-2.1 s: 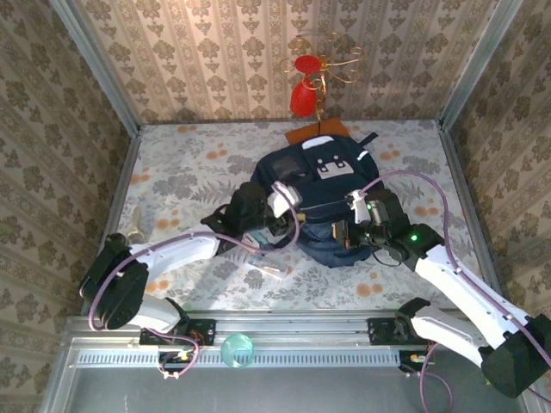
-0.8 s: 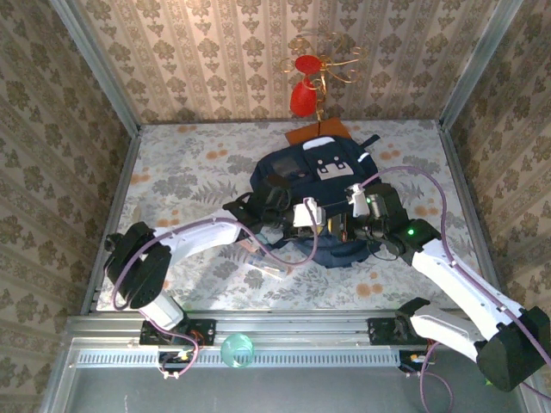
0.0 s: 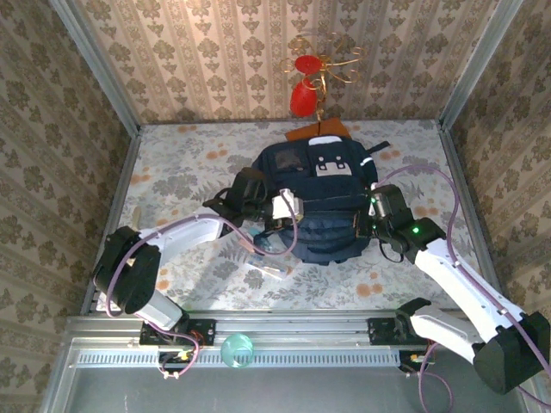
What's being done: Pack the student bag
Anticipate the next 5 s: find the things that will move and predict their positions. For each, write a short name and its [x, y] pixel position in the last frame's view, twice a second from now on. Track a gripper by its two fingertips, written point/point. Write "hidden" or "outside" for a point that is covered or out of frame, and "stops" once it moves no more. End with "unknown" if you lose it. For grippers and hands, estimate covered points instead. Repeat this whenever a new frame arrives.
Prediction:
navy backpack: [318, 195] [315, 196] [312, 198] [310, 198] [310, 197] [309, 195] [314, 193] [319, 191] [302, 182] [294, 179] [295, 180]
gold wire rack with wooden base: [320, 102] [320, 102] [320, 102] [320, 102] [320, 102] [324, 102] [341, 102] [359, 102] stops
red wine glass: [304, 89] [304, 89] [304, 89] [304, 89] [304, 89] [308, 90] [327, 90] [347, 91] stops
robot's left gripper: [301, 213]/[301, 213] [309, 204]/[311, 227] [327, 214]/[327, 218] [317, 215]/[317, 217] [312, 207]/[312, 209] [308, 201]/[307, 203] [311, 190]/[311, 192] [298, 187]/[297, 189] [271, 180]/[271, 182] [270, 183]/[270, 185] [247, 170]/[253, 189]
robot's right gripper: [360, 220]/[361, 220] [341, 217]/[342, 217] [334, 221]/[335, 221] [349, 222]/[350, 222] [363, 203]/[364, 204] [365, 195]/[366, 195] [383, 197]/[384, 197] [372, 200]/[373, 201] [392, 201]/[393, 202] [336, 197]/[348, 195] [354, 181]/[372, 189]

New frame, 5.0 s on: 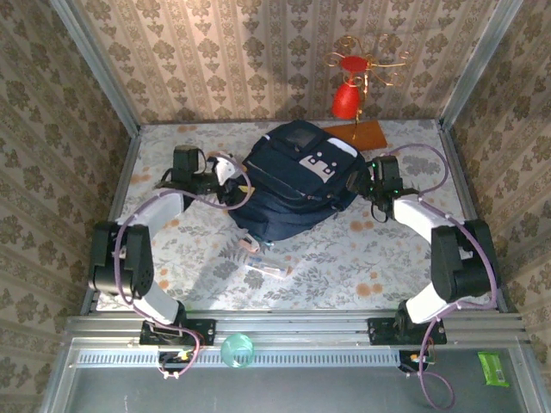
teal correction tape: [260, 238] [256, 239] [244, 235] stops
robot's left gripper: [246, 170]/[253, 188] [238, 195]/[251, 195] [230, 180]/[243, 176] [226, 178]/[241, 173] [238, 195]/[254, 191] [249, 199]/[255, 197] [252, 198]/[253, 198] [251, 198]/[253, 198] [247, 198]/[254, 197] [250, 202]/[261, 202] [268, 215]/[276, 215]
robot's right gripper: [354, 182]/[372, 189] [354, 188]/[355, 189] [338, 203]/[340, 204] [341, 218]/[355, 219] [303, 216]/[318, 212] [301, 221]/[313, 217] [303, 218]/[310, 216] [307, 218]/[307, 218] [313, 218]/[313, 218] [304, 211]/[305, 211] [304, 211]/[305, 211]

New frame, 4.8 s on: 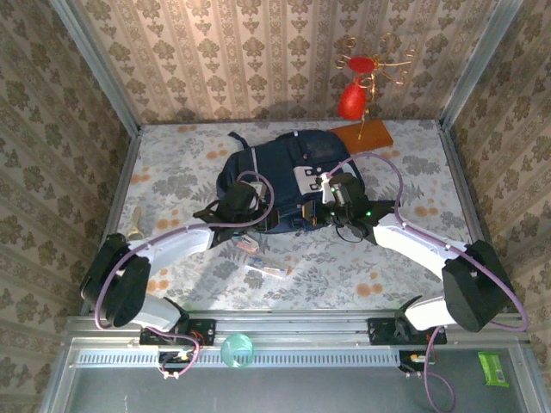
navy backpack: [291, 182] [291, 182] [293, 181] [298, 181] [301, 182] [303, 183] [306, 184] [309, 184] [311, 186] [316, 189] [324, 192]
robot's left gripper: [264, 215]/[276, 215] [272, 215]/[274, 215] [271, 212]/[271, 212] [259, 213]/[260, 213] [287, 216]/[287, 216] [289, 217]/[289, 218] [288, 217]/[288, 217] [283, 214]/[283, 214] [274, 205]/[274, 206] [274, 192]/[275, 193] [283, 194]/[283, 195]
robot's right gripper: [304, 211]/[305, 211] [305, 211]/[305, 211] [320, 214]/[320, 214] [349, 214]/[350, 214] [309, 209]/[324, 212] [309, 194]/[320, 203] [308, 197]/[314, 203] [317, 194]/[317, 195] [322, 195]/[323, 195] [342, 191]/[343, 191] [360, 187]/[371, 194]

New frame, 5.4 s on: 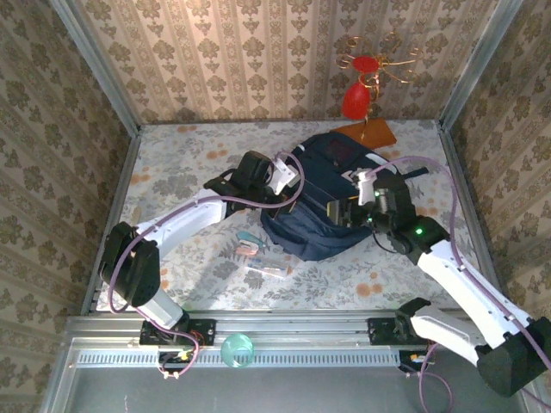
navy backpack: [331, 195] [331, 196] [330, 201] [330, 207] stops
robot's left gripper: [293, 201]/[294, 202] [294, 202]/[295, 202] [293, 201]/[293, 202] [281, 191]/[281, 191] [289, 179]/[290, 179] [277, 165]/[285, 168] [230, 203]/[252, 205] [231, 239]/[260, 246] [239, 242]/[259, 248] [227, 229]/[246, 232] [296, 181]/[313, 186]
robot's right gripper: [332, 204]/[349, 201] [309, 201]/[323, 192] [314, 198]/[315, 197] [332, 203]/[333, 203] [337, 197]/[338, 197] [338, 190]/[339, 190] [334, 180]/[335, 180] [330, 180]/[331, 180] [330, 179]/[331, 179] [330, 180]/[331, 180] [329, 172]/[330, 172]

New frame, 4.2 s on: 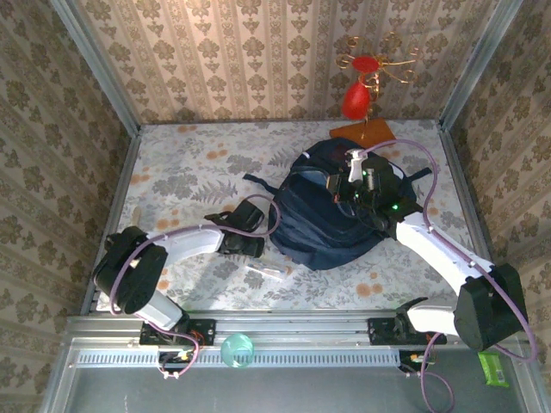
teal correction tape: hidden hidden [251, 239] [251, 239] hidden hidden hidden hidden hidden hidden [308, 198]
robot's left gripper: [238, 242]/[256, 246] [249, 213]/[267, 216] [306, 181]/[326, 187] [279, 183]/[305, 192] [230, 223]/[259, 233] [228, 230]/[256, 239] [227, 235]/[255, 245] [229, 228]/[255, 237] [238, 224]/[248, 227] [257, 202]/[263, 203] [307, 186]/[312, 183]
robot's right gripper: [330, 179]/[331, 179] [329, 180]/[330, 180] [331, 168]/[332, 169] [331, 168]/[332, 168] [331, 172]/[331, 172] [330, 172]/[330, 172] [330, 172]/[330, 172] [329, 172]/[330, 172] stops

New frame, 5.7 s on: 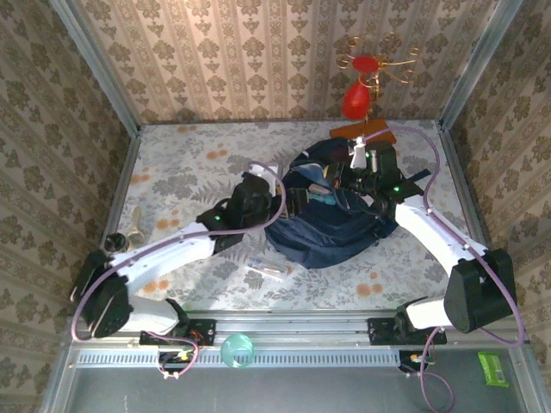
clear plastic pen case: [267, 267] [267, 267] [267, 267] [266, 261] [265, 256] [290, 213] [305, 191] [309, 192] [311, 195] [314, 198] [309, 196]
robot's left gripper: [283, 189]/[304, 191] [275, 240]/[287, 265] [270, 250]/[268, 278] [270, 257]/[267, 275] [266, 253]/[266, 265] [287, 201]/[295, 207] [304, 192]/[312, 188] [304, 194]/[317, 185] [284, 191]/[304, 186] [275, 207]/[290, 204] [284, 199]/[284, 199]

